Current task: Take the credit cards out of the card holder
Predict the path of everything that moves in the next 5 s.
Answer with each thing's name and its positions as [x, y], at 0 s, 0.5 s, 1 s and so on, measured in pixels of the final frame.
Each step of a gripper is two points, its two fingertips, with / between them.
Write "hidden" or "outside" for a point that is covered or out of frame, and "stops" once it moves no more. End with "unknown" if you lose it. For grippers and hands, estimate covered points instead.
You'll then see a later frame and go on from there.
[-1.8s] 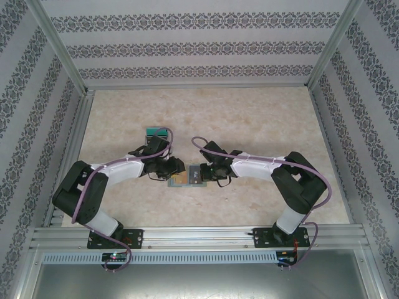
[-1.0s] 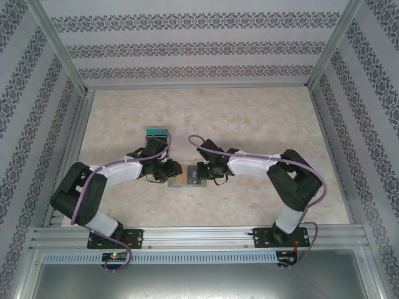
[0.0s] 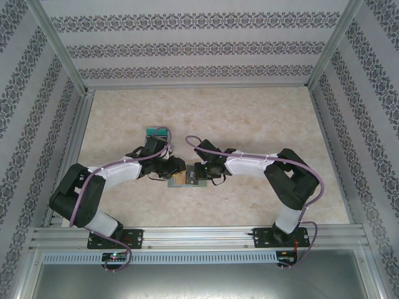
black VIP card: [193, 174] [193, 174] [193, 174] [191, 175] [187, 175] [180, 173] [170, 163] [159, 150] hidden hidden hidden
robot's left gripper: [181, 172]/[186, 169] [184, 175]/[186, 173] [185, 175]/[187, 174] [186, 175]/[186, 175] [182, 173]/[182, 173] [174, 171]/[174, 171] [166, 167]/[166, 167] [154, 148]/[154, 148] [150, 140]/[151, 140] [155, 136]/[155, 136] [157, 140]/[157, 140]
robot's right gripper: [199, 176]/[199, 176] [198, 176]/[199, 176] [198, 176]/[199, 176] [198, 176]/[199, 175] [199, 175]/[200, 175] [199, 175]/[200, 175] [199, 175]/[200, 175] [198, 161]/[205, 160] [199, 150]/[218, 150] stops

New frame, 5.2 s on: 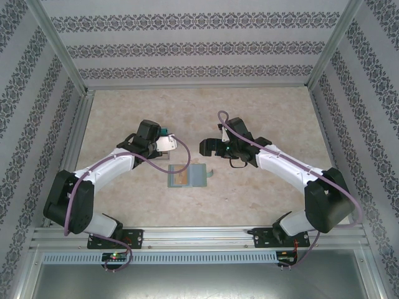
robot's left gripper: [157, 141]/[157, 141] [157, 142]/[158, 143] [157, 135]/[158, 138] [152, 124]/[156, 132] [146, 131]/[162, 135] [161, 174]/[171, 170] [171, 177]/[180, 173] [174, 175]/[183, 171] [174, 176]/[183, 172] [171, 176]/[181, 173] [173, 179]/[183, 175]
robot's right gripper: [202, 149]/[221, 151] [203, 149]/[221, 151] [202, 149]/[221, 151] [201, 149]/[220, 152] [193, 164]/[206, 164] [197, 175]/[205, 174] stops

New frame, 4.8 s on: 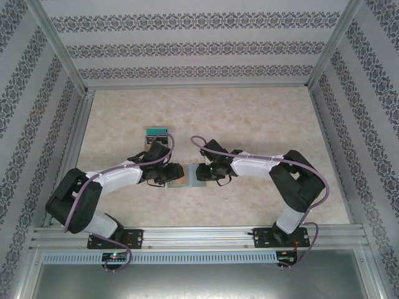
robot's left gripper: [172, 178]/[182, 175] [176, 179]/[186, 175] [177, 178]/[189, 174] [178, 178]/[195, 172] [177, 176]/[194, 171] [182, 170]/[192, 167] [189, 172]/[190, 172] [191, 173]/[191, 173] stops
robot's right gripper: [199, 177]/[205, 176] [199, 177]/[205, 176] [199, 177]/[205, 176] [198, 176]/[205, 176] [206, 173]/[214, 173] [209, 168]/[216, 168] [209, 170]/[211, 170] [207, 172]/[208, 172] [204, 174]/[206, 173] stops

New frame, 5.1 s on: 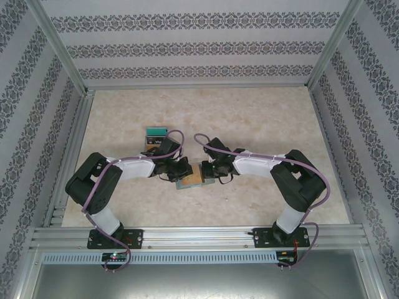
gold card with black stripe: [197, 174] [187, 169] [178, 165] [168, 157] hidden hidden hidden hidden hidden hidden [157, 148]
robot's left gripper: [192, 174]/[192, 174] [186, 174]/[186, 174] [177, 175]/[177, 175] [164, 155]/[165, 155] [156, 145]/[156, 145] [154, 150]/[154, 150] [156, 147]/[156, 147] [158, 149]/[158, 150] [157, 144]/[158, 151] [143, 129]/[160, 146] [143, 161]/[162, 158]
robot's right gripper: [204, 174]/[206, 173] [204, 174]/[206, 174] [205, 173]/[207, 173] [204, 162]/[218, 162] [206, 159]/[226, 159] [207, 160]/[227, 161] [207, 161]/[227, 162] [207, 161]/[227, 162] [207, 161]/[226, 162] [202, 163]/[222, 164] [195, 169]/[213, 168]

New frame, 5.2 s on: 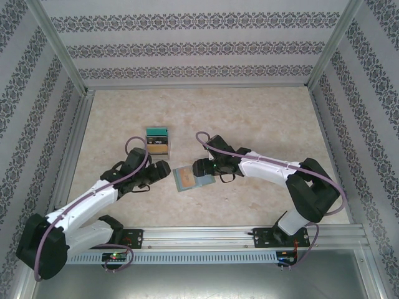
robot's left gripper: [152, 177]/[167, 169] [170, 179]/[179, 173] [179, 175]/[186, 170] [179, 177]/[186, 172] [179, 178]/[186, 173] [182, 177]/[190, 172] [179, 175]/[189, 169] [180, 176]/[189, 171] stops
robot's right gripper: [197, 170]/[212, 169] [205, 176]/[214, 175] stops

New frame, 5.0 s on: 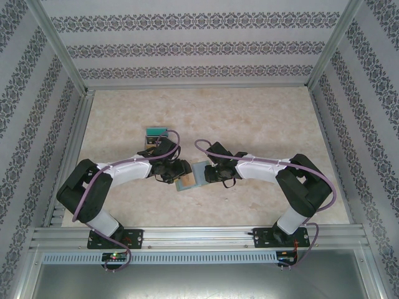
robot's left gripper: [180, 178]/[189, 173] [183, 177]/[193, 172] [185, 174]/[196, 169] [193, 170]/[204, 165] [193, 170]/[204, 165] [182, 172]/[189, 169] [178, 181]/[185, 178] [178, 182]/[185, 179] [176, 178]/[182, 175] [179, 180]/[186, 177] [180, 176]/[187, 173]
robot's right gripper: [208, 177]/[213, 176] [208, 177]/[213, 176] [208, 177]/[213, 176] [208, 177]/[213, 176] [208, 177]/[213, 176] [207, 177]/[212, 176] [197, 174]/[203, 173] [193, 174]/[202, 173] [196, 175]/[204, 173] [204, 176]/[212, 174] [201, 171]/[210, 170]

